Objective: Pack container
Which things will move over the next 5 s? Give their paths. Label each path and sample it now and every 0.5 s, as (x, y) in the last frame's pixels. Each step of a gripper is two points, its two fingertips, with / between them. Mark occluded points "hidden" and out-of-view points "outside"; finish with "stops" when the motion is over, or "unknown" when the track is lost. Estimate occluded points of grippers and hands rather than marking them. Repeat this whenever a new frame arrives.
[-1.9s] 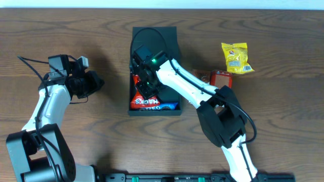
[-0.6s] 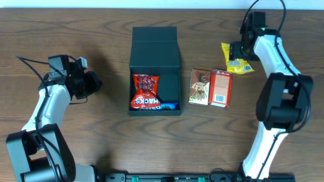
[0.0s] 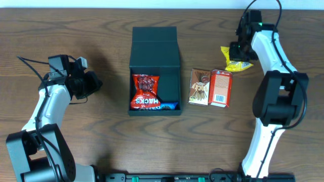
yellow snack bag: (236, 59) (199, 39) (163, 79) (164, 83) (165, 88) stops
robot's right gripper: (237, 59)/(237, 59) (200, 39)/(200, 39) (159, 84)/(159, 84) (166, 88)/(166, 88) (156, 80)/(174, 80) (167, 87)/(167, 87) (167, 90)/(167, 90) (181, 62)/(190, 61) (191, 81)/(209, 82) (190, 92)/(210, 92) (191, 92)/(206, 92)

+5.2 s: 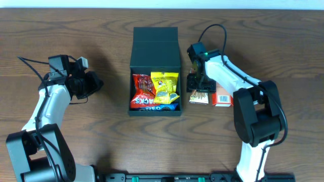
brown Pocky box: (199, 85) (184, 69) (145, 78) (142, 83) (144, 88) (145, 89) (143, 90) stops
robot's right gripper: (192, 92)/(207, 92) (181, 64)/(196, 65) (139, 88)/(152, 86) (136, 90)/(149, 90) (135, 90)/(152, 90) (144, 76)/(144, 76) (143, 90)/(143, 90) (137, 92)/(137, 92) (159, 59)/(163, 57) (210, 79)/(232, 75) (210, 93)/(232, 92)

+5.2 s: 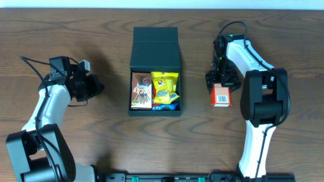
red carton with barcode: (221, 88) (195, 84) (163, 79) (167, 91) (163, 90) (161, 88) stops
robot's left gripper: (103, 87)/(103, 87) (103, 87)/(103, 87) (103, 87)/(103, 87) (103, 87)/(103, 87) (103, 87)/(103, 87) (103, 87)/(103, 87) (103, 87)/(103, 87) (101, 80)/(101, 80) (118, 67)/(118, 67) (125, 54)/(126, 54) (133, 49)/(133, 49)
robot's right gripper: (211, 93)/(229, 92) (203, 68)/(220, 68) (155, 85)/(172, 82) (160, 93)/(175, 92) (156, 96)/(179, 94) (153, 79)/(153, 79) (155, 97)/(155, 97) (155, 77)/(155, 77) (187, 55)/(187, 55) (182, 58)/(182, 58) (177, 58)/(177, 58)

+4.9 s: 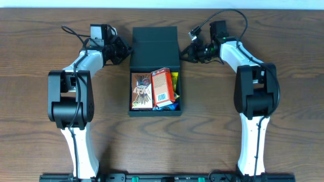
dark green lidded box: (155, 72) (154, 72) (154, 72) (154, 72) (154, 72) (154, 70) (155, 63) (155, 63) (155, 76) (155, 93) (155, 95)
robot's left gripper: (133, 49)/(133, 49) (126, 39)/(126, 39) (130, 51)/(130, 51) (129, 52)/(129, 52) (128, 55)/(128, 55) (131, 50)/(131, 50) (136, 38)/(136, 38) (134, 23)/(134, 23) (140, 36)/(140, 36) (140, 52)/(141, 52) (153, 79)/(153, 80)
robot's right gripper: (178, 57)/(178, 57) (176, 58)/(176, 58) (176, 58)/(176, 58) (176, 58)/(176, 58) (175, 58)/(175, 58) (173, 58)/(173, 58) (175, 48)/(175, 48) (174, 32)/(174, 32) (179, 14)/(179, 14) (187, 36)/(187, 36) (213, 78)/(213, 78)

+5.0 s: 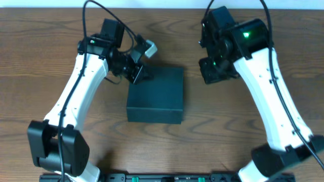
robot's left gripper: (153, 79)/(153, 80) (159, 102)/(160, 103) (160, 101)/(160, 101) (161, 101)/(161, 101) (155, 93)/(155, 93) (113, 64)/(113, 64) (120, 80)/(120, 80) (130, 78)/(131, 78) (114, 65)/(114, 65) (91, 69)/(111, 70) (89, 78)/(115, 78)
robot's right gripper: (213, 78)/(213, 78) (190, 114)/(190, 114) (178, 119)/(178, 119) (170, 115)/(170, 115) (176, 112)/(176, 112) (197, 90)/(197, 90) (183, 95)/(183, 95) (182, 103)/(182, 103) (209, 83)/(209, 83) (221, 78)/(236, 75) (217, 89)/(246, 85)

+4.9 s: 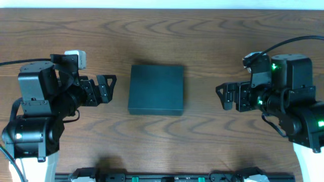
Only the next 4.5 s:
robot's left gripper: (89, 78)/(115, 77) (89, 88)/(117, 92) (51, 141)/(86, 139) (75, 118)/(102, 116) (89, 113)/(112, 111) stops
robot's right gripper: (217, 89)/(246, 84) (217, 89)/(246, 85) (217, 89)/(246, 85) (217, 89)/(246, 85) (217, 89)/(246, 85) (217, 89)/(246, 84) (214, 91)/(243, 85) (241, 103)/(277, 100) (232, 116)/(261, 115) (224, 120)/(250, 121)

